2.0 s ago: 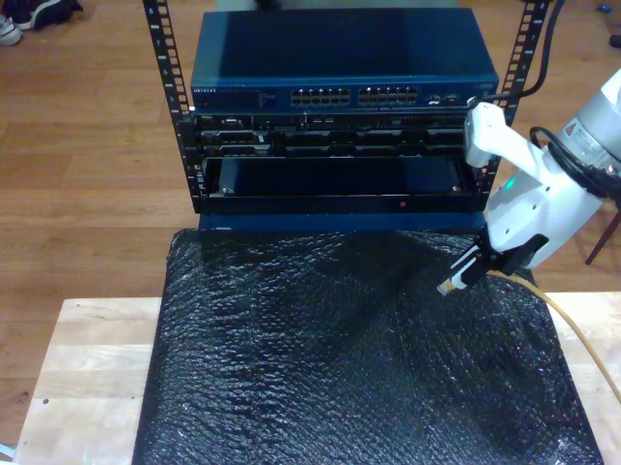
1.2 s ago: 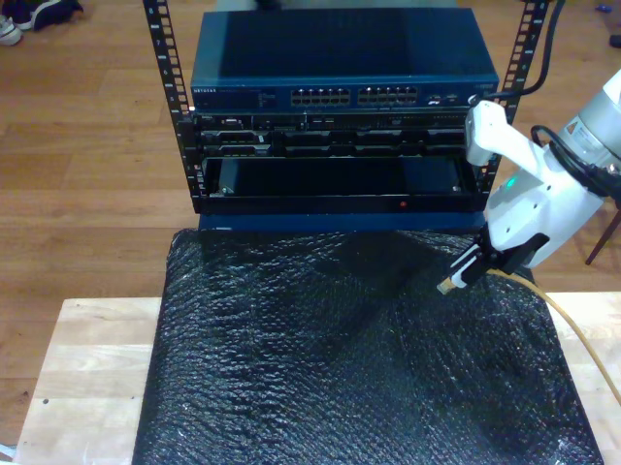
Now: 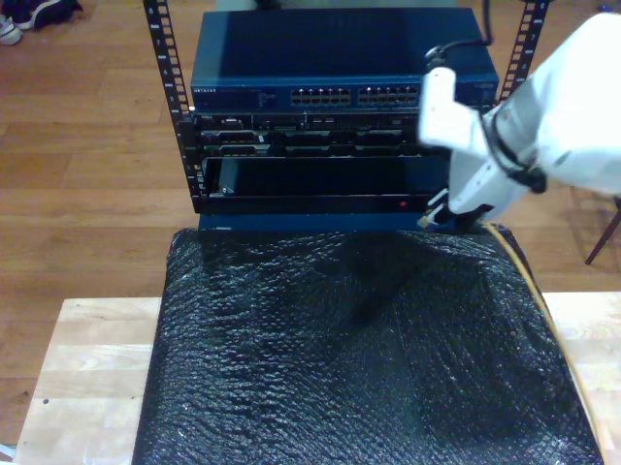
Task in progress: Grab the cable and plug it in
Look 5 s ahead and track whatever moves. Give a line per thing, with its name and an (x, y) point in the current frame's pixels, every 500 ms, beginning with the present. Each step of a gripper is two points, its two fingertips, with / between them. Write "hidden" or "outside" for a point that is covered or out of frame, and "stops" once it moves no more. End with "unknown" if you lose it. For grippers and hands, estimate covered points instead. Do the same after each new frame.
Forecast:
yellow ethernet cable: (540, 300) (533, 285) (538, 271) (550, 267) (550, 273) (548, 271) (545, 267) (542, 264) (540, 263) (538, 262) (530, 259)
robot's right gripper: (447, 215)/(447, 208) (423, 208)/(424, 200) (462, 129)/(463, 121) (467, 118)/(469, 109) (471, 131)/(472, 123) (466, 138)/(467, 130) (459, 121)/(459, 113) (459, 117)/(460, 110) (461, 105)/(462, 98) (454, 113)/(455, 106) (445, 108)/(446, 102)

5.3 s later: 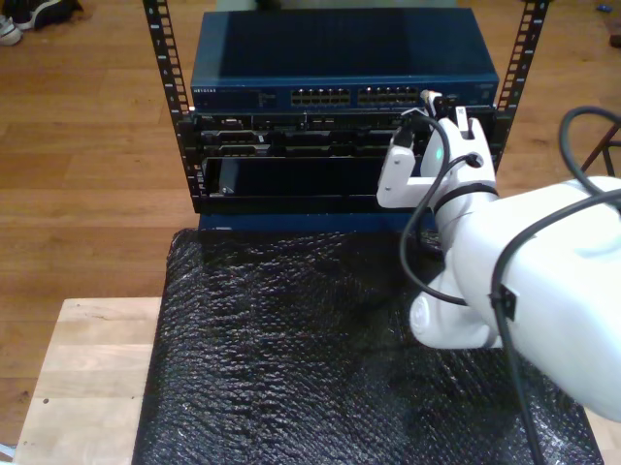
yellow ethernet cable: (524, 258) (517, 256) (512, 252) (512, 253) stops
robot's right gripper: (440, 109)/(442, 103) (431, 118)/(432, 113) (428, 109)/(429, 103) (429, 111)/(431, 105) (424, 110)/(425, 105) (423, 111)/(424, 106) (418, 110)/(419, 104) stops

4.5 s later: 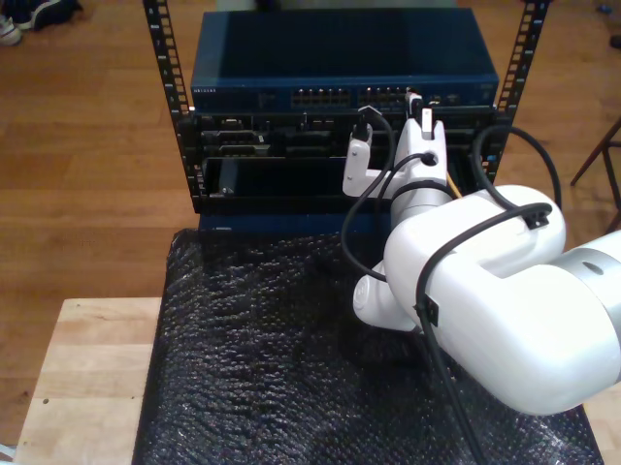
robot's right gripper: (419, 110)/(421, 105) (420, 107)/(422, 101) (425, 107)/(426, 102) (423, 106)/(424, 100) (417, 100)/(418, 94) (420, 105)/(422, 98) (422, 114)/(428, 94) (421, 139)/(429, 98) (495, 155)/(498, 100) (611, 193)/(598, 131) outside

